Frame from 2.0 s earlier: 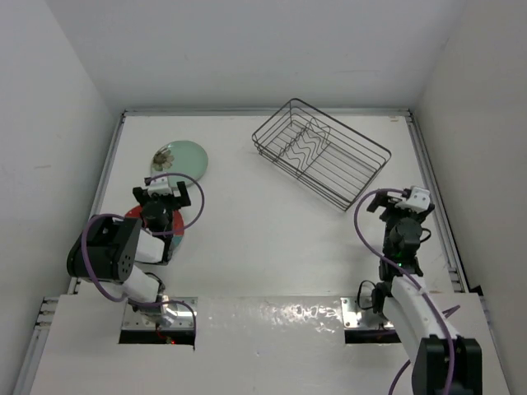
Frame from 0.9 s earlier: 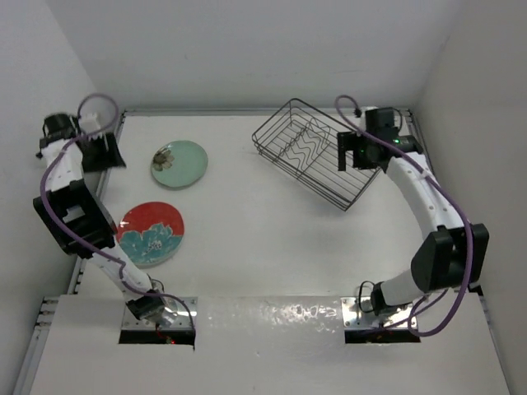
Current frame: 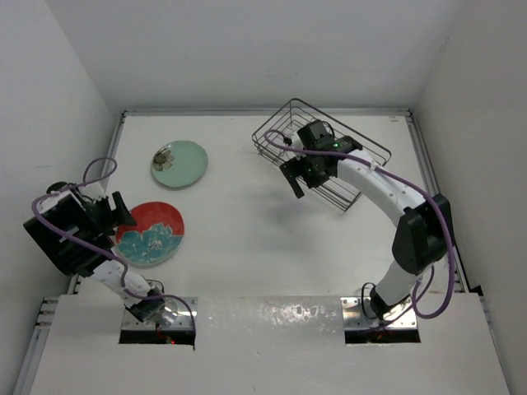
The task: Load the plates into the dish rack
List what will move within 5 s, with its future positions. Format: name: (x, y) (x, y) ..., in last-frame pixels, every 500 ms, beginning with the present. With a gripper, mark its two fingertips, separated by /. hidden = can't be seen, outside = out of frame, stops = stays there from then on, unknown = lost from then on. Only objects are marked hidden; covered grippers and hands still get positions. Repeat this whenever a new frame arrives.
red and teal plate: (150, 233) (173, 232) (188, 219) (204, 215) (210, 199) (228, 156) (288, 98) (313, 102) (310, 124) (316, 124) (316, 123)
robot's left gripper: (117, 232)/(135, 224) (146, 236)/(146, 236) (166, 200)/(166, 200) (193, 192)/(193, 192) (192, 186)/(193, 187) (167, 126)/(184, 135) (143, 135)/(164, 134) (149, 156)/(169, 154) (150, 161)/(170, 159) (148, 167)/(169, 164) (147, 178)/(166, 171)
robot's right gripper: (298, 193)/(321, 178) (289, 195)/(312, 177) (257, 204)/(273, 182) (221, 198)/(230, 185) (222, 198)/(222, 198) (234, 154)/(234, 154) (324, 84)/(325, 83) (331, 93)/(331, 93) (324, 114)/(324, 113) (324, 114)/(334, 108) (319, 108)/(342, 96)

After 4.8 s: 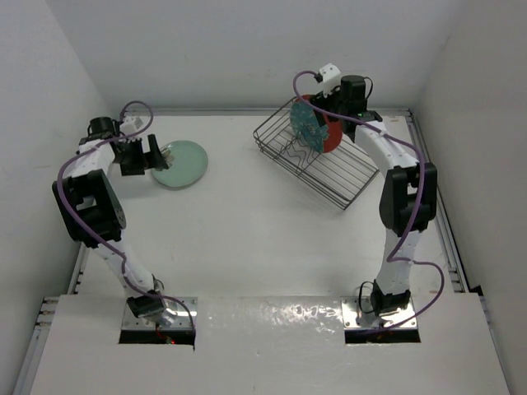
green flower plate: (179, 164) (179, 164) (187, 166) (198, 169) (213, 177) (221, 186) (229, 174) (258, 144) (309, 106) (307, 123) (304, 133)
robot's left gripper: (145, 172)/(166, 167) (149, 176)/(165, 169) (164, 171)/(167, 169) (169, 163)/(169, 163) (203, 163)/(203, 163) (208, 163)/(208, 163) (207, 150)/(213, 159) (161, 103)/(181, 108) (159, 125)/(179, 127) (161, 130)/(180, 132) (161, 131)/(181, 133)
robot's right gripper: (319, 111)/(339, 100) (325, 90)/(351, 78) (320, 103)/(345, 91) (278, 136)/(296, 118) (240, 162)/(252, 145) (234, 171)/(243, 158) (236, 171)/(236, 170) (266, 130)/(267, 129) (323, 97)/(324, 96) (317, 116)/(318, 115) (313, 128)/(314, 127)

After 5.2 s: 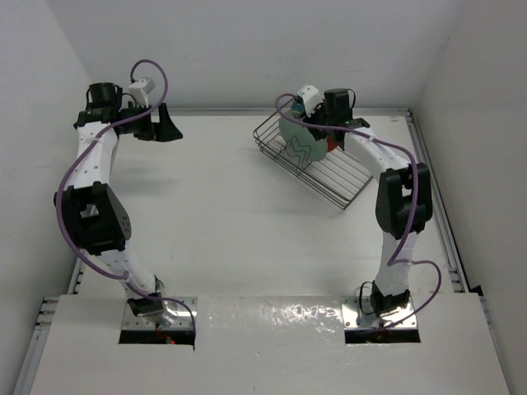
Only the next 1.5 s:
robot's right gripper: (311, 128)/(316, 124) (313, 112)/(334, 94) (373, 171)/(406, 174) (398, 203)/(428, 219)

